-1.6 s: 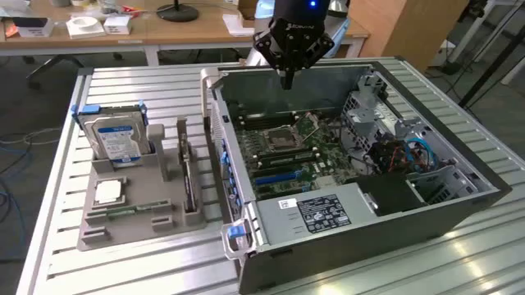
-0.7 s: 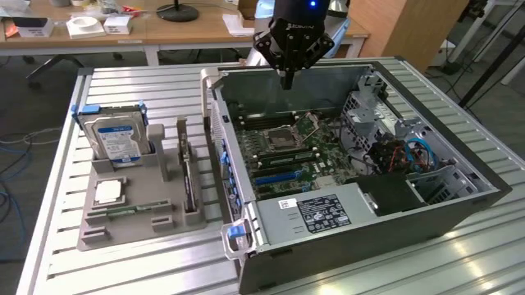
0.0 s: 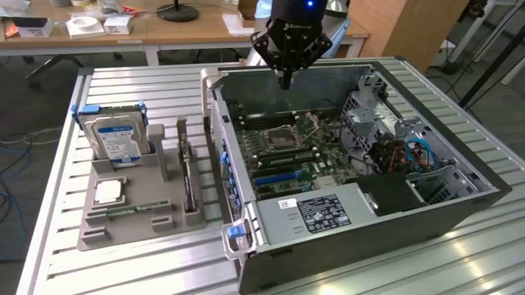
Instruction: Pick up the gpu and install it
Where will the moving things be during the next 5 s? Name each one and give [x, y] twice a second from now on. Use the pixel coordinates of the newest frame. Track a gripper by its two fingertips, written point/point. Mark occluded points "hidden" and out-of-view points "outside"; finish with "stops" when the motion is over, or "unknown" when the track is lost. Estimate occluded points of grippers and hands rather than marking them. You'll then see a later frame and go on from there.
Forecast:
gripper: [284, 87]/[284, 87] [279, 87]/[279, 87] [274, 88]/[274, 88] [268, 88]/[268, 88] [261, 89]/[261, 89] [255, 89]/[255, 89] [249, 90]/[249, 90] [243, 91]/[243, 91] [237, 91]/[237, 91] [231, 92]/[231, 92] [225, 92]/[225, 92]

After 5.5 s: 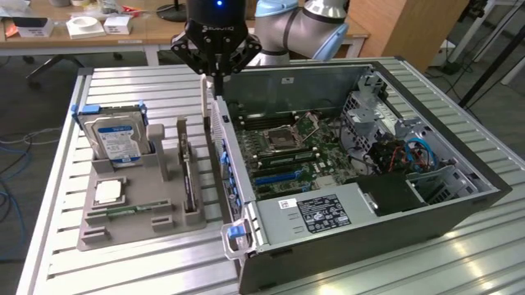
gripper: [219, 93]/[219, 93] [213, 94]/[213, 94] [207, 94]/[207, 94] [202, 95]/[202, 95] [196, 95]/[196, 95] [193, 96]/[193, 96] [193, 96]/[192, 96] [193, 97]/[193, 97] [193, 101]/[193, 101] [194, 104]/[194, 104] [195, 108]/[195, 108]

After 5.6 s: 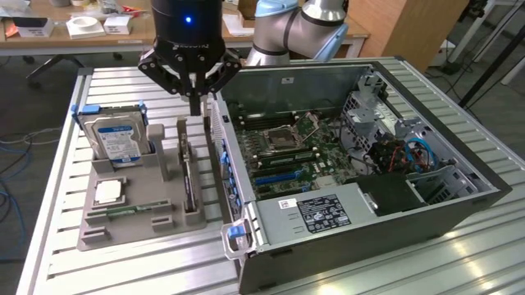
gripper: [196, 113]/[196, 113] [196, 113]/[196, 113] [190, 114]/[190, 114] [183, 115]/[183, 115] [182, 115]/[182, 115] [182, 115]/[182, 115] [182, 115]/[182, 115] [188, 115]/[176, 115] [191, 114]/[173, 115] [191, 118]/[174, 119] [192, 122]/[174, 123]

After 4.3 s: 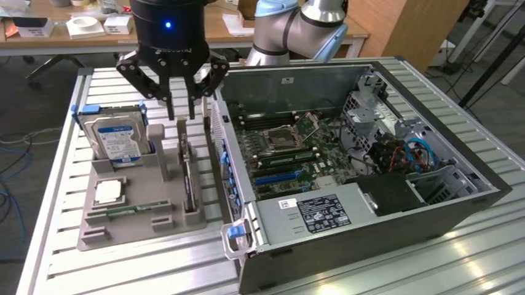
gripper: [191, 116]/[173, 117] [192, 120]/[174, 121] [192, 125]/[175, 126] [193, 129]/[176, 130] [193, 131]/[176, 132] [193, 131]/[175, 132] [195, 132]/[174, 133] [195, 134]/[174, 136] [196, 137]/[174, 139] [196, 141]/[175, 143] [196, 144]/[176, 147]

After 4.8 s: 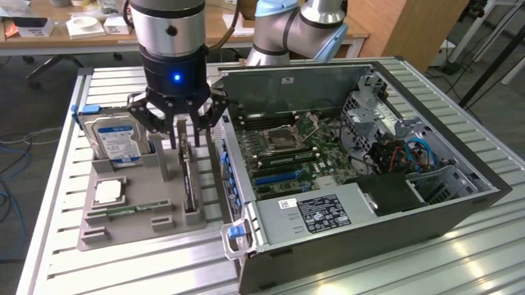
gripper: [196, 143]/[175, 145] [196, 146]/[176, 149] [197, 149]/[177, 152] [197, 152]/[177, 155] [197, 154]/[177, 156] [196, 154]/[176, 157] [196, 157]/[176, 160] [196, 160]/[177, 163] [197, 163]/[177, 165] stops

